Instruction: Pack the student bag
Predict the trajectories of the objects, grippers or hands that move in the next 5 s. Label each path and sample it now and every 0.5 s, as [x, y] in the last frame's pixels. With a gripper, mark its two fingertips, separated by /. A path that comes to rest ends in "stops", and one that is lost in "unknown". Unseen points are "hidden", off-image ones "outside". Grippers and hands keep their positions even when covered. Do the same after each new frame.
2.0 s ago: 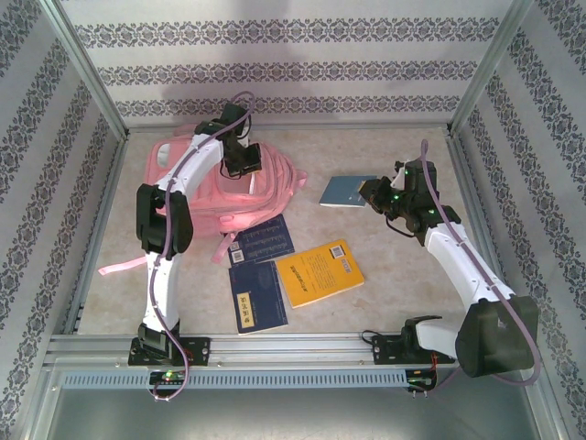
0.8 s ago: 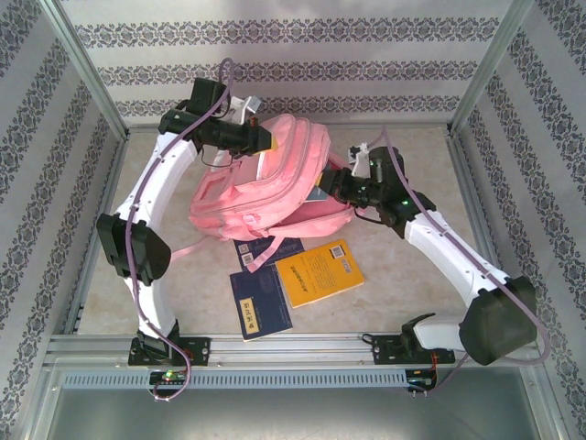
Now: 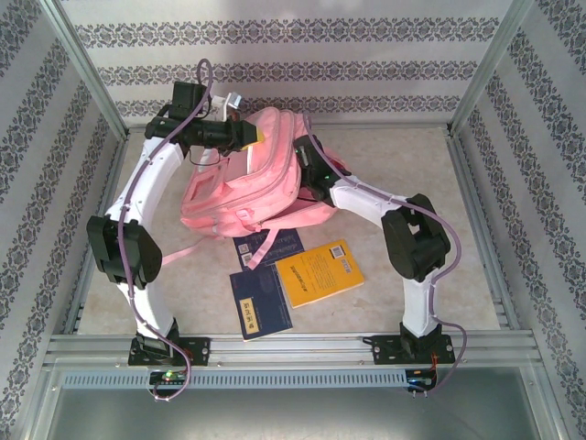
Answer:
pink backpack: [261, 178] [256, 176] [255, 171] [257, 171] [264, 166] [272, 159] [259, 159] [251, 159] stops
navy book with yellow title label: [261, 302] [261, 302] [261, 302] [261, 302] [261, 302] [261, 302] [261, 302] [261, 299] [263, 286] [267, 274] [267, 275]
navy book with white text and barcodes: [267, 245] [267, 245] [267, 245] [267, 245] [270, 243] [274, 241] [273, 240] [273, 238] [274, 231] [277, 225] [278, 222]
yellow book: [320, 273] [320, 273] [320, 273] [320, 273] [320, 273] [320, 273] [320, 273] [320, 273] [324, 272] [329, 270] [340, 266]
robot's left gripper: [263, 139]/[263, 138] [258, 134]/[258, 134] [255, 127]/[255, 127] [256, 127]/[256, 127] [250, 122]/[250, 122] [258, 109]/[259, 109] [242, 124]/[255, 118] [210, 148]/[225, 139] [211, 191]/[225, 180] [225, 236]/[239, 225] [230, 258]/[245, 248]
robot's right gripper: [263, 171]/[265, 173] [286, 175]/[288, 177] [291, 173]/[293, 175] [250, 169]/[254, 171] [254, 161]/[276, 173] [313, 168]/[342, 175] [290, 216]/[318, 202] [249, 290]/[264, 260] [257, 260]/[275, 234] [256, 261]/[279, 243] [269, 282]/[293, 269]

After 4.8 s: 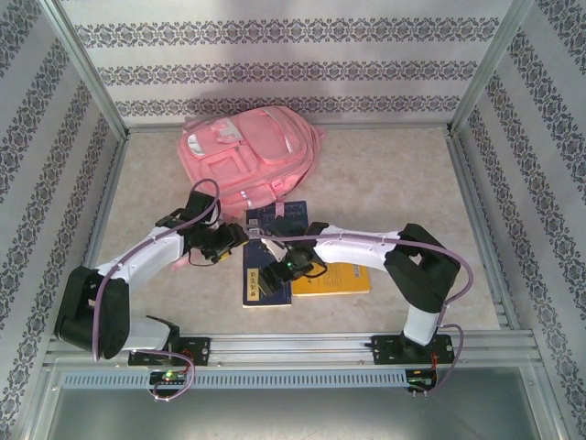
navy book with yellow title label: [267, 274] [267, 275] [267, 275] [267, 275] [268, 276] [266, 278] [270, 276] [275, 273] [279, 255] [282, 225] [286, 212]
navy book with white text and barcodes: [277, 225] [280, 220] [280, 220] [280, 220] [283, 218] [288, 216] [290, 215] [290, 215] hidden hidden hidden
yellow book: [330, 270] [350, 262] stops
robot's left gripper: [231, 252]/[246, 242] [235, 262]/[250, 252] [242, 273]/[255, 265] [245, 274]/[249, 272] [249, 272]/[250, 271] [252, 266]/[253, 266] [256, 267]/[256, 267] [260, 271]/[261, 271] [253, 253]/[264, 247] [258, 214]/[275, 208] [280, 205]/[284, 202]
robot's right gripper: [268, 288]/[290, 274] [289, 260]/[315, 250] [270, 272]/[291, 270] [269, 269]/[290, 272] [272, 268]/[291, 275] [273, 272]/[291, 281] [264, 267]/[278, 273] [265, 262]/[278, 265] [279, 259]/[281, 259] [282, 215]/[283, 215] [289, 205]/[290, 205]

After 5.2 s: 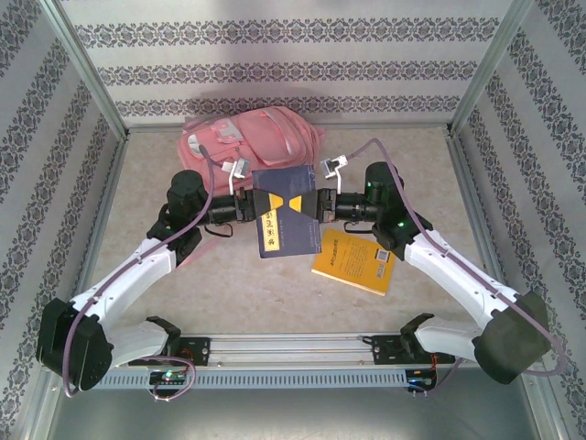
navy book with yellow title label: [287, 211] [270, 184] [275, 181] [279, 177] [292, 176] [335, 184] [379, 192] [372, 196] [369, 196] [366, 195] [367, 183]
robot's left gripper: [282, 202]/[282, 202] [257, 177]/[258, 176] [253, 171]/[253, 170] [254, 170]/[255, 169] [260, 163]/[271, 154] [273, 133]/[289, 122] [273, 140]/[284, 129] [281, 132]/[287, 125] [284, 135]/[288, 131] [284, 133]/[284, 133] [268, 111]/[268, 111]
robot's right gripper: [291, 204]/[292, 204] [300, 189]/[306, 198] [289, 184]/[293, 194] [280, 181]/[281, 186] [321, 176]/[322, 178] [376, 191]/[378, 193] [384, 198]/[385, 200] [375, 199]/[377, 201] [374, 200]/[376, 201] [372, 200]/[374, 202] [374, 183]/[376, 184]

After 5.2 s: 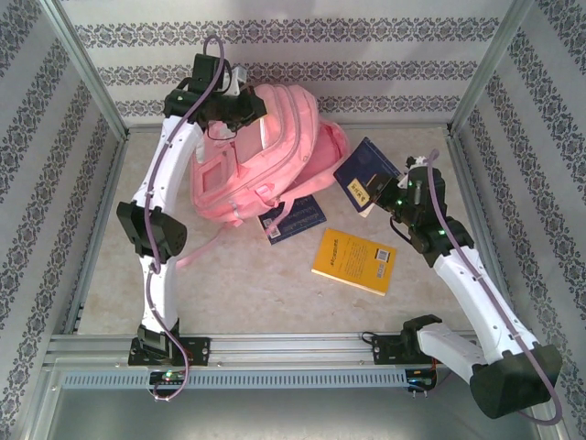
pink backpack: [263, 158] [264, 175] [262, 189] [266, 190] [255, 185] [252, 185] [243, 181] [226, 178] [216, 183] [215, 187] [214, 189]
navy book with yellow title label: [368, 177] [322, 191] [302, 198] [279, 192] hidden hidden hidden hidden hidden hidden hidden
navy book with white text and barcodes: [290, 215] [293, 221] [295, 227] stops
robot's left gripper: [266, 113]/[266, 112] [271, 136]/[271, 136] [268, 149]/[268, 149] [271, 146]/[271, 145] [263, 139]/[263, 139] [240, 136]/[240, 136] [229, 140]/[229, 140] [219, 137]/[219, 137] [247, 164]/[257, 160] [273, 211]/[283, 208] [277, 221]/[285, 219]
robot's right gripper: [372, 181]/[374, 182] [322, 190]/[324, 190] [301, 197]/[303, 198] [287, 193]/[288, 194] [249, 173]/[256, 179] [256, 180]/[280, 187] [293, 186]/[315, 191] [299, 189]/[322, 195] [310, 209]/[330, 217] [310, 212]/[329, 221] [307, 210]/[325, 219]

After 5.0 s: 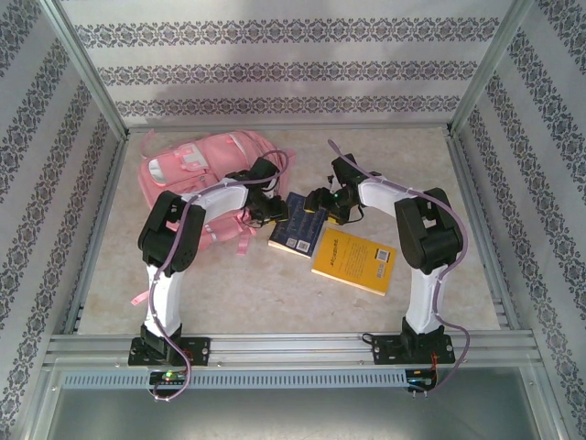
navy book with white text and barcodes: [299, 225] [299, 219] [299, 214] [298, 208] [296, 198] [294, 189] [291, 176] [289, 164] [286, 161] [294, 167] [316, 176]
robot's left gripper: [277, 221]/[285, 219] [281, 221]/[284, 220] [282, 222]/[285, 221] [271, 201]/[286, 196] [279, 190]/[289, 181] [286, 177]/[288, 174] [284, 174]/[284, 174] [271, 150]/[272, 148] [271, 156]/[272, 154] [271, 156]/[271, 154] [271, 165]/[275, 159]
robot's right gripper: [307, 210]/[325, 219] [291, 205]/[306, 216] [299, 210]/[303, 212] [296, 198]/[297, 199] [297, 183]/[298, 184] [294, 184]/[295, 185] [298, 177]/[308, 186] [302, 182]/[311, 193] [302, 170]/[304, 178] [295, 173]/[297, 180] [302, 176]/[303, 177]

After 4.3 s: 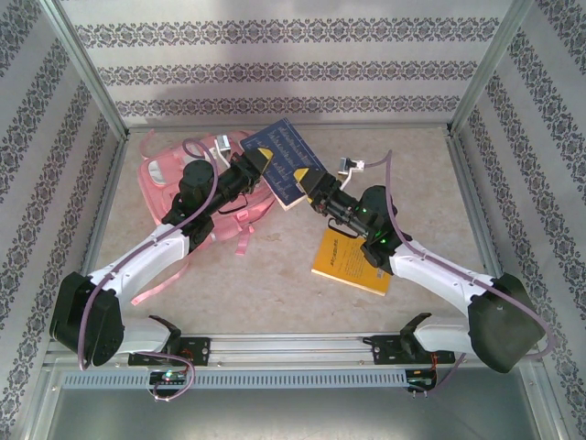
pink backpack: [214, 189] [214, 189] [214, 189] [214, 189] [214, 189] [214, 189] [216, 187] [231, 191] [264, 198] [269, 195] [269, 194]
navy book with white text and barcodes: [285, 163] [307, 172] [329, 181] [351, 190] [356, 190] [353, 192] [352, 192] [358, 188] [351, 194] [324, 202] hidden
robot's left gripper: [270, 155]/[271, 153] [272, 157]/[273, 155] [253, 155]/[272, 141] [240, 161]/[256, 148] [251, 156]/[265, 146] [246, 164]/[258, 156] [252, 157]/[252, 156] [272, 160]/[272, 160] [271, 153]/[272, 152] stops
robot's right gripper: [297, 172]/[299, 180] [294, 173]/[295, 175] [335, 184]/[337, 186] [350, 196]/[353, 198] [355, 197]/[358, 199] [353, 198]/[355, 200] [351, 199]/[354, 200] [357, 194]/[360, 196] [354, 199]/[356, 200] [320, 210]/[321, 211] [289, 202]/[291, 204]

